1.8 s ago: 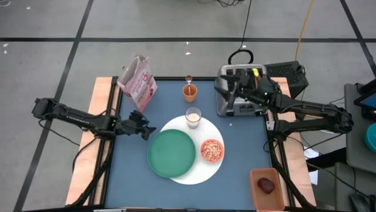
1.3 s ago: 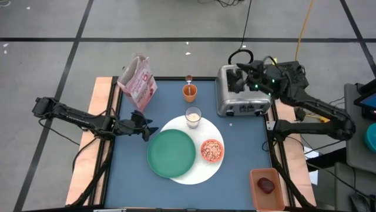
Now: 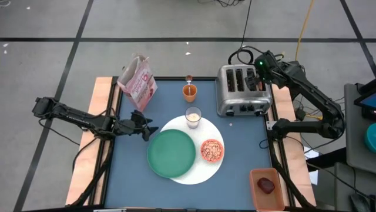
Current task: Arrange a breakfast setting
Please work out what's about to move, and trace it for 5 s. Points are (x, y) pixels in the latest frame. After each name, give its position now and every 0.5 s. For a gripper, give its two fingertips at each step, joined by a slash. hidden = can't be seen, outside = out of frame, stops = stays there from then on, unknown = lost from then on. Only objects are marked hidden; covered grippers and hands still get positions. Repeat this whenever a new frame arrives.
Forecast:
robot's right gripper: (251, 76)/(262, 72) (254, 79)/(265, 74) (256, 79)/(265, 75) (257, 79)/(264, 76) (258, 79)/(264, 76) (258, 82)/(264, 80) (256, 82)/(262, 79) (255, 79)/(261, 77) (254, 79)/(260, 77) stops

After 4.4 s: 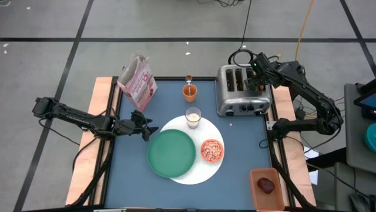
brown bagel half: (261, 84) (261, 84) (259, 79) (250, 70) (233, 70) (212, 83) (194, 97) (181, 108) (174, 114) (171, 115) (168, 117)
robot's left gripper: (153, 121)/(159, 128) (153, 121)/(159, 128) (153, 121)/(159, 128) (153, 121)/(159, 128) (153, 121)/(159, 128) (156, 119)/(161, 127) (159, 116)/(162, 124) (159, 113)/(162, 122) (159, 111)/(161, 120) stops
robot's right gripper: (255, 79)/(258, 78) (255, 79)/(257, 78) (257, 71)/(259, 70) (257, 60)/(259, 60) (232, 61)/(234, 61) (213, 76)/(214, 75) (194, 91)/(195, 90) (181, 103)/(182, 101) (172, 111)/(172, 109) (167, 112)/(167, 111) (167, 112)/(167, 111)

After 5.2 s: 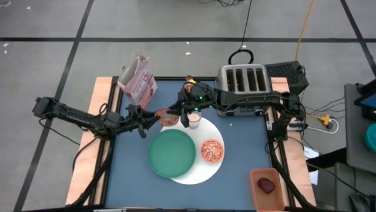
brown bagel half: (167, 117) (167, 117) (167, 117) (167, 125) (166, 139) (161, 149) (159, 152) (161, 153) stops
robot's left gripper: (159, 113)/(160, 117) (160, 114)/(160, 117) (160, 114)/(160, 116) (161, 119)/(161, 121) (161, 135)/(161, 136) (155, 145)/(156, 145) (154, 146)/(155, 146) (156, 149)/(157, 149) stops

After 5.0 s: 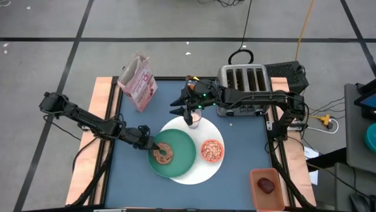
robot's left gripper: (156, 149)/(159, 149) (156, 150)/(160, 150) (160, 146)/(162, 147) (162, 137)/(164, 140) stops
robot's right gripper: (170, 112)/(170, 106) (170, 112)/(170, 106) (178, 112)/(178, 106) (194, 112)/(195, 106) (194, 115)/(194, 107) (196, 122)/(195, 110) (202, 137)/(201, 124) (222, 162)/(225, 147) (242, 175)/(248, 160) (255, 192)/(261, 175) (271, 203)/(277, 185)

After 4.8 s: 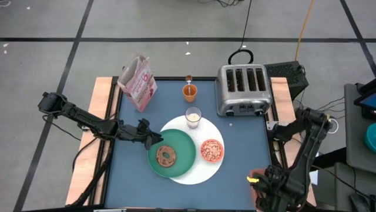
robot's right gripper: (259, 198)/(265, 181) (269, 200)/(274, 183) (266, 194)/(272, 178) (265, 193)/(271, 177) (266, 192)/(271, 177) (265, 193)/(270, 178) (266, 194)/(271, 179) (267, 193)/(270, 182) (268, 190)/(270, 180) (272, 192)/(275, 182) (269, 191)/(273, 180)

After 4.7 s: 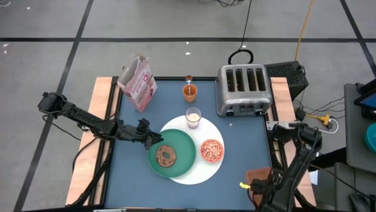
dark red apple: hidden hidden hidden (189, 151) (180, 147) stops
robot's right gripper: (272, 192)/(275, 181) (263, 187)/(268, 176) (232, 180)/(234, 169) (196, 162)/(195, 150) (178, 151)/(178, 140) (179, 150)/(179, 140) (183, 153)/(184, 144) stops

